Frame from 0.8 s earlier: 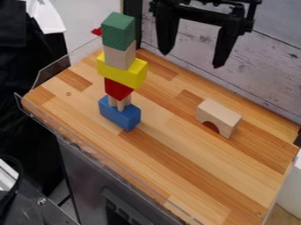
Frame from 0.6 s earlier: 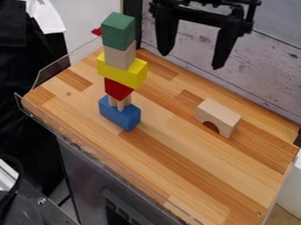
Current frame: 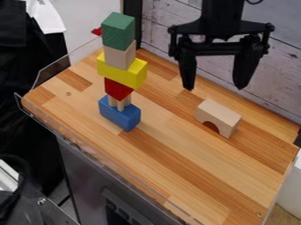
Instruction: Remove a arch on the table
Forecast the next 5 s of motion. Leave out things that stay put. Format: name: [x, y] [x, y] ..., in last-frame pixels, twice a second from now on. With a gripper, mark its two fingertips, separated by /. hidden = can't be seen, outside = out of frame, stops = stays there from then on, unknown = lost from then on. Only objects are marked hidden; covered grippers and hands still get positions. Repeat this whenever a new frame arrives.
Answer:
wooden arch block: [219, 118] [219, 118] [219, 118] [219, 118] [219, 118] [219, 118] [218, 118] [217, 119] [207, 110] [192, 116] [194, 136]
black robot gripper: [189, 89]/[240, 89] [206, 107]/[247, 90] [218, 110]/[250, 91] [229, 113]/[253, 92] [221, 115]/[241, 94] [208, 117]/[225, 97] [207, 122]/[221, 103] [209, 127]/[220, 110] [199, 118]/[210, 101] [184, 128]/[196, 108] [185, 147]/[197, 126]

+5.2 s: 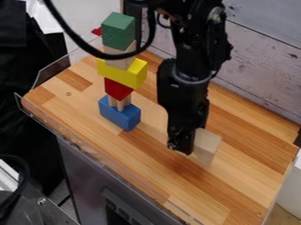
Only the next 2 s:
wooden arch block: [196, 144] [194, 150] [194, 152] [195, 155] [195, 155]
black robot gripper: [187, 154]/[199, 133] [184, 158]/[200, 137] [185, 161]/[200, 140] [185, 164]/[201, 143] [181, 148]/[203, 125]

